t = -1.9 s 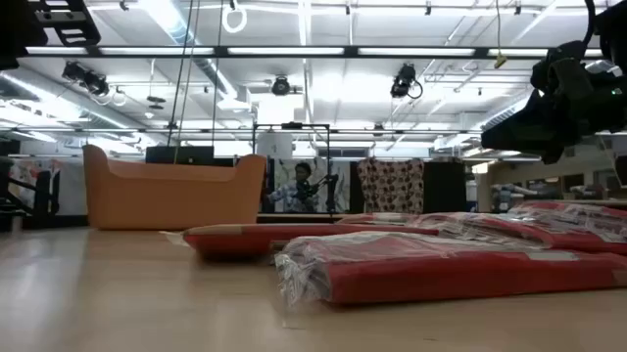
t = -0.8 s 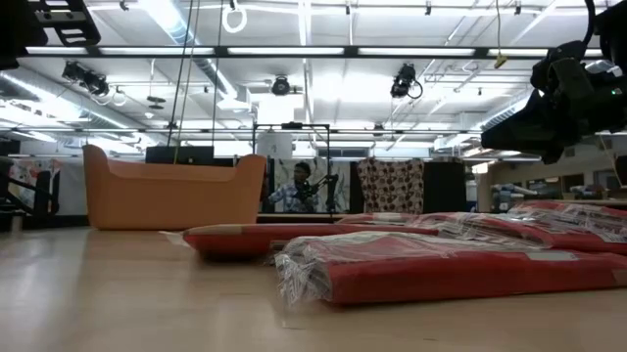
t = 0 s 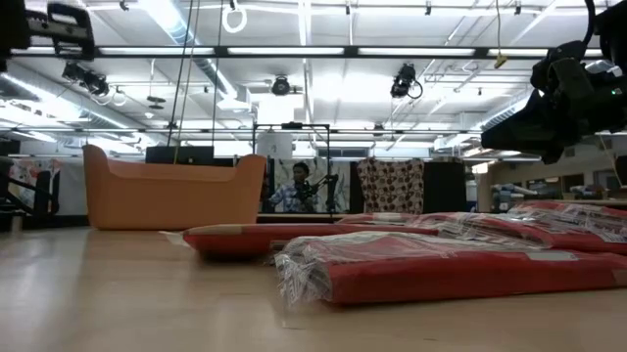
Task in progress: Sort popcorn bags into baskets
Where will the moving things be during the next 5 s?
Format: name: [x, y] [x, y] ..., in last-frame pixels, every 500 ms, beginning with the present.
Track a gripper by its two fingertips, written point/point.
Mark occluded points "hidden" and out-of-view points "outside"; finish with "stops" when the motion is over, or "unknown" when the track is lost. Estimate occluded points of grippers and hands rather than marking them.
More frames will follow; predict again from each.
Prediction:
red popcorn bag: [306, 242] [306, 242] [306, 242] [306, 242] [306, 242] [306, 242] [284, 225] [248, 197] [213, 152] [180, 126] hidden
robot's left gripper: outside outside [132, 45]/[130, 43] [169, 67]/[162, 58] [265, 135]/[256, 120] [358, 184]/[376, 192] [313, 234]/[320, 253] [272, 244]/[271, 247] [240, 61]/[241, 61] [191, 136]/[191, 138] [186, 172]/[186, 176]

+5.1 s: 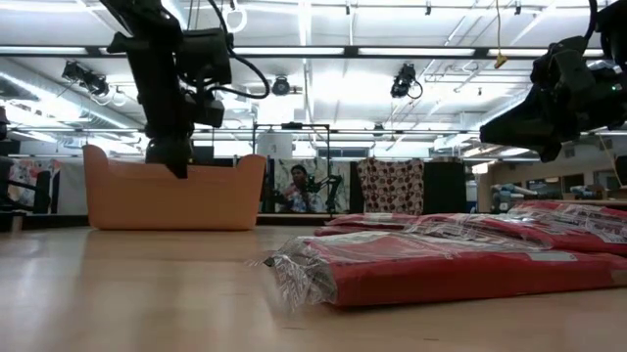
red popcorn bag: [390, 222] [390, 222] [380, 223] [367, 224] [335, 224] [311, 225] [288, 219] [266, 191] [218, 147] [163, 101] [163, 158]
red popcorn bag: [380, 233] [380, 233] [370, 233] [357, 234] [323, 236] [297, 236] [276, 235] stops
robot's left gripper: [186, 173]/[186, 179] [273, 129]/[277, 132] [358, 172]/[369, 176] [371, 228]/[382, 231] [299, 197]/[294, 203] [324, 184]/[332, 198] [303, 223]/[307, 243] [301, 187]/[302, 187] [241, 65]/[241, 65] [186, 75]/[186, 76] [188, 133]/[188, 133]
robot's right gripper: [479, 132]/[479, 138] [478, 130]/[478, 137] [478, 128]/[478, 135] [478, 128]/[478, 135] [478, 128]/[478, 135] [478, 128]/[478, 135] [477, 127]/[477, 134] [476, 125]/[477, 132] [476, 122]/[476, 130] stops

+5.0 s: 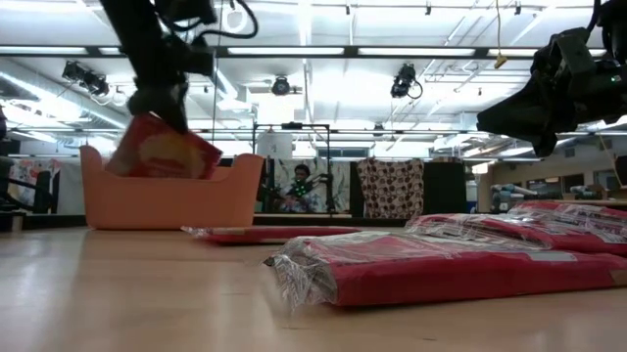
red popcorn bag: [163, 158] [180, 168] hidden hidden hidden hidden hidden hidden hidden hidden hidden
red popcorn bag: [276, 235] [276, 235] [276, 235] [276, 235] [276, 235] [276, 235] [266, 228] [244, 92] [188, 143] hidden hidden
robot's left gripper: [188, 133]/[188, 133] [202, 145]/[202, 145] [195, 159]/[190, 163] [241, 162]/[242, 162] [301, 189]/[308, 192] [282, 228]/[287, 244] [264, 230]/[265, 231] [244, 78]/[244, 78] [173, 132]/[172, 133] [169, 161]/[169, 166] [252, 112]/[254, 114]

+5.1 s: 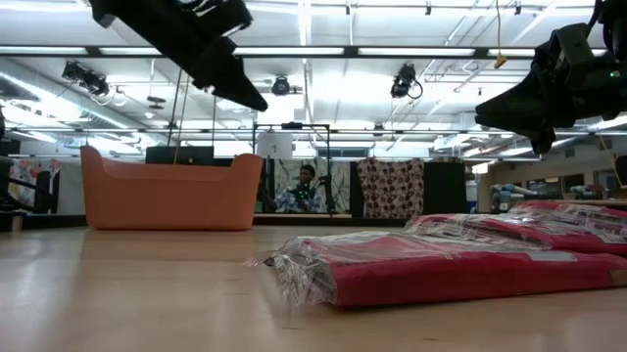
red popcorn bag: [509, 235] [509, 235] [509, 235] [462, 238] [402, 238] [382, 237] [376, 235] [348, 203] [291, 126] [230, 85] [184, 119]
red popcorn bag: [456, 269] [456, 269] [456, 269] [388, 267] [318, 266] [302, 266] [299, 267] stops
red popcorn bag: [593, 224] [593, 224] [593, 224] [583, 233] [574, 240] stops
robot's left gripper: [267, 108]/[270, 109] [376, 122]/[384, 120] [518, 149]/[539, 144] [483, 241]/[496, 245] [371, 216]/[376, 224] [415, 224]/[436, 239] [383, 233]/[389, 250] [357, 207]/[357, 208] [302, 86]/[302, 86] [254, 39]/[254, 39] [176, 90]/[176, 90]

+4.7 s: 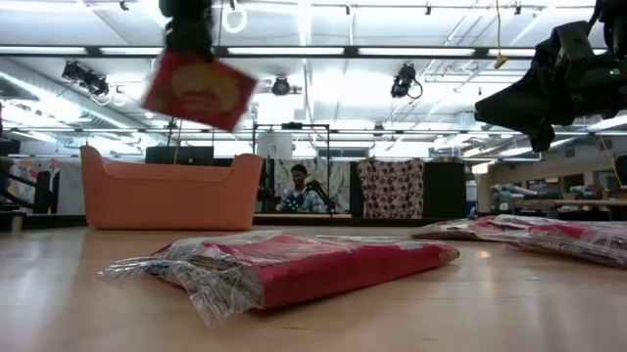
red popcorn bag: [199, 91] [171, 143] [164, 168] hidden hidden hidden hidden hidden hidden hidden hidden
red popcorn bag: [297, 269] [297, 269] [297, 269] [297, 269] [297, 269] [297, 269] [297, 269] [282, 253] [264, 235] [252, 232] [251, 232]
robot's left gripper: [211, 60]/[211, 60] [171, 119]/[171, 119] [179, 145]/[179, 145] [164, 152]/[162, 156] [195, 140]/[195, 137] [220, 159]/[221, 152] [312, 191]/[310, 180] [283, 255]/[282, 257] [258, 240]/[252, 248] [261, 210]/[257, 214] [264, 206]/[263, 218]

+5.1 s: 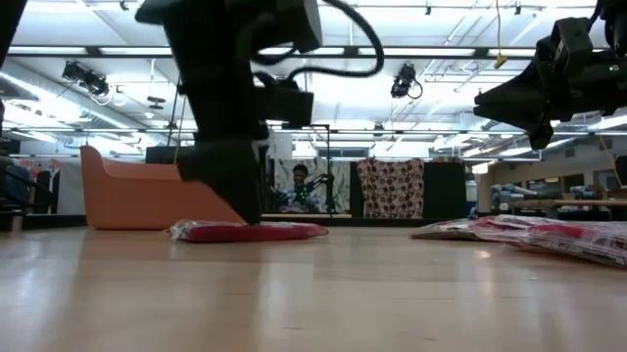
red popcorn bag: [251, 232] [245, 224] [238, 205] [222, 141] [202, 108] [176, 136] [154, 170] [148, 176] [152, 180] stops
robot's left gripper: [261, 212]/[260, 225] [251, 240]/[250, 249] [241, 197]/[240, 198] [240, 98]/[240, 99] [208, 77]/[208, 77] [182, 122]/[182, 122] [155, 148]/[153, 151] [144, 145]/[142, 151] [192, 153]/[191, 157] [247, 153]/[248, 153] [284, 90]/[284, 90]

